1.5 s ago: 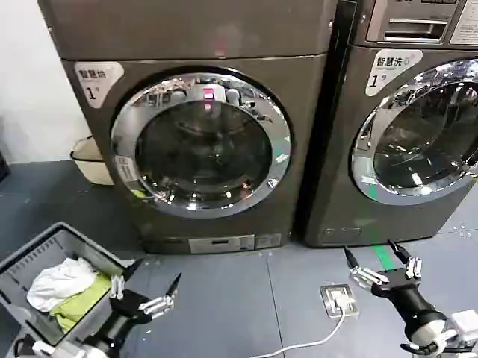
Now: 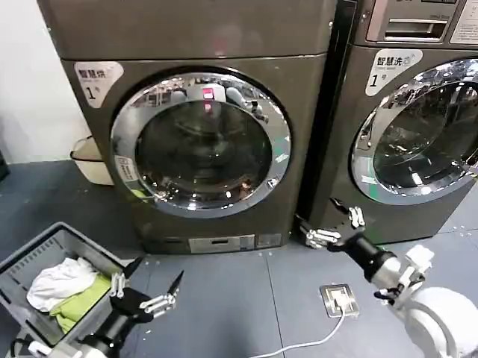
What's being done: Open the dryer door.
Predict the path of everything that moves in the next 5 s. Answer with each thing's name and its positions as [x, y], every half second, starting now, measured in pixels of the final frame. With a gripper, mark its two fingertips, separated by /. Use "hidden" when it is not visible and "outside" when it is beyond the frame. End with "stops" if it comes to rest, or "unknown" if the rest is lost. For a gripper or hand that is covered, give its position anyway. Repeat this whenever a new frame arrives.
right gripper: [295, 215]/[330, 198] [268, 207]/[299, 188] [240, 198]/[269, 178] [209, 195]/[237, 172] [191, 190]/[219, 167] [178, 188]/[208, 166] [162, 189]/[193, 167] [147, 188]/[178, 166] [131, 186]/[163, 164] [128, 182]/[161, 162] [122, 183]/[153, 163]

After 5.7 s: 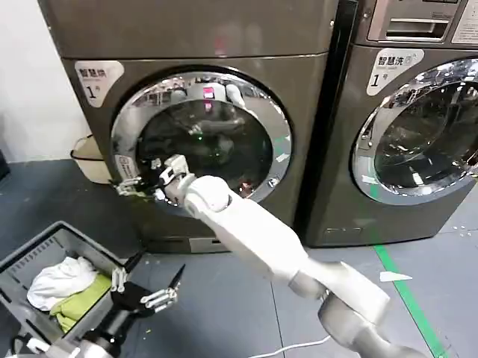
round chrome-rimmed dryer door: [201, 145] [203, 144] [202, 145] [196, 148] [184, 155] [188, 162] [189, 168] [190, 175] [200, 188] [212, 198] [225, 206]
left gripper: [146, 250]/[185, 264] [146, 249]/[186, 263] [146, 249]/[185, 263] [144, 248]/[184, 263] [135, 248]/[177, 263] [111, 248]/[153, 261] [77, 249]/[122, 263] [43, 251]/[90, 264] [52, 232]/[97, 244] [81, 215]/[121, 234] [140, 197]/[171, 238]
right gripper: [108, 181]/[141, 160] [121, 181]/[150, 162] [117, 188]/[145, 167] [104, 198]/[132, 173] [80, 215]/[116, 185] [84, 226]/[122, 192] [89, 236]/[129, 198] [94, 245]/[135, 204] [123, 276]/[146, 226] [171, 283]/[182, 230] [247, 255]/[253, 208]

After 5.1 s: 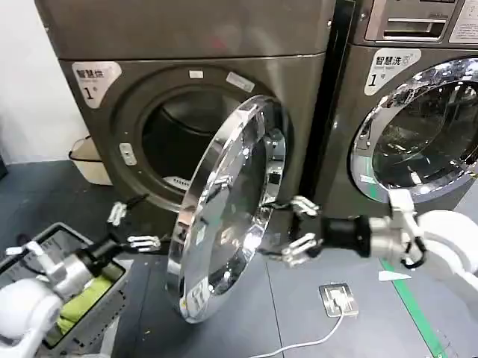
round chrome-rimmed dryer door: [226, 207] [242, 214] [281, 224] [317, 227] [349, 219] [374, 205] [379, 188] [382, 178] stops
left gripper: [148, 195]/[178, 239] [198, 203]/[214, 246] [228, 202]/[247, 242] [261, 199]/[276, 239] [291, 194]/[307, 233] [310, 190]/[333, 224] [322, 185]/[344, 219] [326, 184]/[347, 218] [296, 193]/[318, 227] [235, 210]/[256, 238] [177, 235]/[194, 247]
right gripper: [257, 251]/[262, 205] [332, 233]/[352, 197] outside outside outside outside outside outside outside outside outside

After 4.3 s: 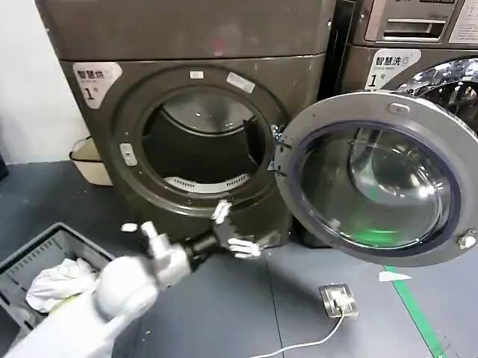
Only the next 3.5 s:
left gripper: [254, 202]/[277, 235] [197, 227]/[215, 244] [139, 252]/[152, 253] [86, 273]/[100, 259] [53, 279]/[87, 255] [47, 278]/[80, 253] [45, 277]/[78, 251] [44, 276]/[76, 250]

